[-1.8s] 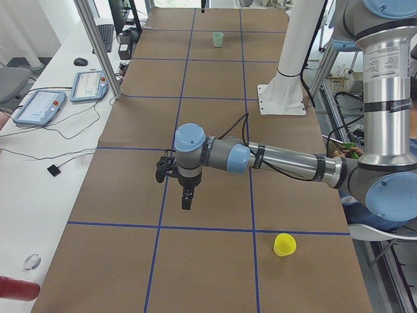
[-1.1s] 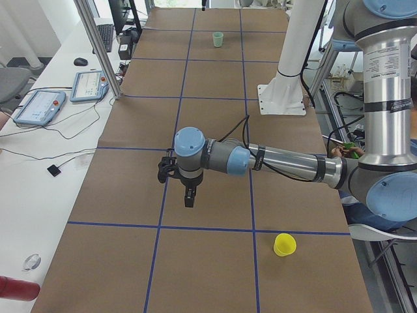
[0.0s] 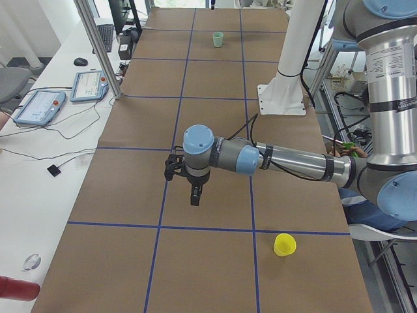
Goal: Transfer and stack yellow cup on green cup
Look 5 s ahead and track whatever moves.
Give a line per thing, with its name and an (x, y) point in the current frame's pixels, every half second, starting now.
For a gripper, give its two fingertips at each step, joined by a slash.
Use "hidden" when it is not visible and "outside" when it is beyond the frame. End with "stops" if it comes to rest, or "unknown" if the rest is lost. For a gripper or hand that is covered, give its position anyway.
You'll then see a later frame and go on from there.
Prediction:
robot's left gripper: (196, 202)/(200, 181) (202, 197)/(199, 175) (206, 193)/(195, 175) (218, 200)/(201, 190) (242, 210)/(221, 208) (264, 214)/(243, 217) (277, 228)/(256, 232) (286, 234)/(265, 238) (290, 236)/(270, 240) (291, 243)/(270, 247) (291, 250)/(271, 255)
robot's right gripper: (214, 11)/(215, 5) (214, 12)/(215, 6) (213, 12)/(213, 7) (212, 13)/(212, 8) (212, 19)/(212, 14) (212, 20)/(212, 15) stops

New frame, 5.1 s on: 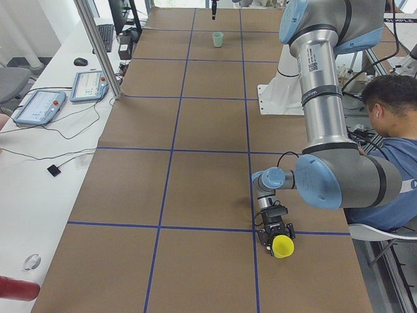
yellow cup: (282, 246) (270, 253) (255, 255) (214, 217) (172, 179) (159, 143) (159, 109) (169, 92) (181, 81) (193, 70) (199, 71)
robot's left gripper: (291, 252)/(272, 256) (295, 266)/(279, 269) (263, 268)/(246, 266) (205, 239)/(193, 231) (166, 192)/(164, 181) (153, 141)/(157, 132) (156, 108)/(164, 101) (176, 90)/(184, 84) (186, 85)/(195, 81) (191, 72)/(201, 70) (198, 76)/(208, 75)
robot's right gripper: (215, 21)/(215, 16) (215, 21)/(215, 16) (213, 21)/(213, 16) (213, 22)/(213, 18) (212, 23)/(212, 19) (210, 23)/(209, 19) (205, 23)/(206, 20) (201, 24)/(202, 21) (198, 29)/(199, 27) (200, 39)/(201, 38) (203, 47)/(205, 46)

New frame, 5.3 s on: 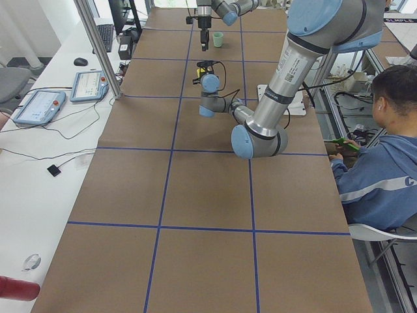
yellow cup: (203, 72) (204, 71) (206, 70) (207, 69) (209, 68) (211, 66) (213, 66) (214, 65) (214, 64) (210, 59) (206, 53)
robot's left gripper: (199, 80)/(210, 79) (201, 79)/(211, 78) (203, 79)/(214, 78) (204, 77)/(215, 76) (206, 76)/(216, 75) (209, 74)/(219, 72) (211, 74)/(221, 72) (212, 74)/(222, 73) (211, 73)/(223, 71) (209, 75)/(223, 72) (210, 76)/(224, 74)
robot's right gripper: (205, 52)/(207, 51) (209, 61)/(211, 58) (211, 65)/(213, 62) (211, 66)/(212, 63) (211, 67)/(212, 64) (212, 68)/(213, 66) (213, 69)/(214, 67) (214, 69)/(214, 68) (214, 69)/(214, 68) (212, 64)/(212, 64) (207, 52)/(208, 52)

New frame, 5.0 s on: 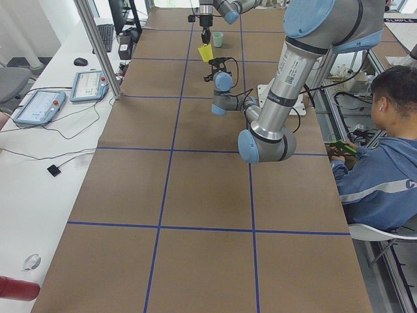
yellow cup: (206, 53) (209, 43) (212, 33) (215, 26) (215, 26) (216, 27) (216, 28) (217, 32) (218, 37) stops
robot's left gripper: (210, 76)/(224, 74) (199, 80)/(213, 76) (194, 82)/(208, 77) (194, 82)/(207, 77) (193, 81)/(207, 77) (193, 81)/(207, 76) (193, 81)/(207, 76) (192, 80)/(206, 76) (192, 81)/(205, 76) (189, 86)/(202, 82) (162, 115)/(175, 109)
robot's right gripper: (207, 52)/(208, 52) (206, 32)/(206, 32) (214, 25)/(214, 24) (217, 24)/(217, 23) (218, 24)/(218, 24) (218, 25)/(218, 25) (218, 26)/(219, 25) (219, 26)/(219, 26) (218, 28)/(220, 25) (216, 27)/(219, 25) (210, 24)/(214, 19)

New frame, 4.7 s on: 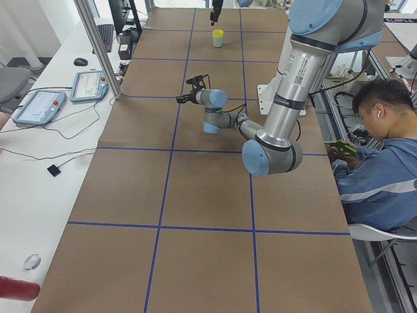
robot's left gripper: (179, 97)/(192, 92) (149, 130)/(162, 121) (138, 157)/(147, 141) (132, 173)/(142, 155) (153, 177)/(161, 157) (168, 195)/(173, 174) (190, 204)/(191, 182) (191, 202)/(192, 181) (189, 203)/(192, 181) stops
robot's right gripper: (214, 27)/(217, 24) (208, 20)/(212, 16) (208, 15)/(210, 10) (204, 10)/(205, 5) stops

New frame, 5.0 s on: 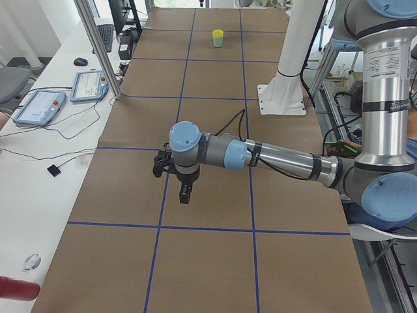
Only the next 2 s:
robot's left gripper: (187, 200)/(192, 179) (188, 197)/(193, 175) (188, 194)/(193, 173) (185, 191)/(191, 170) (185, 192)/(190, 170)

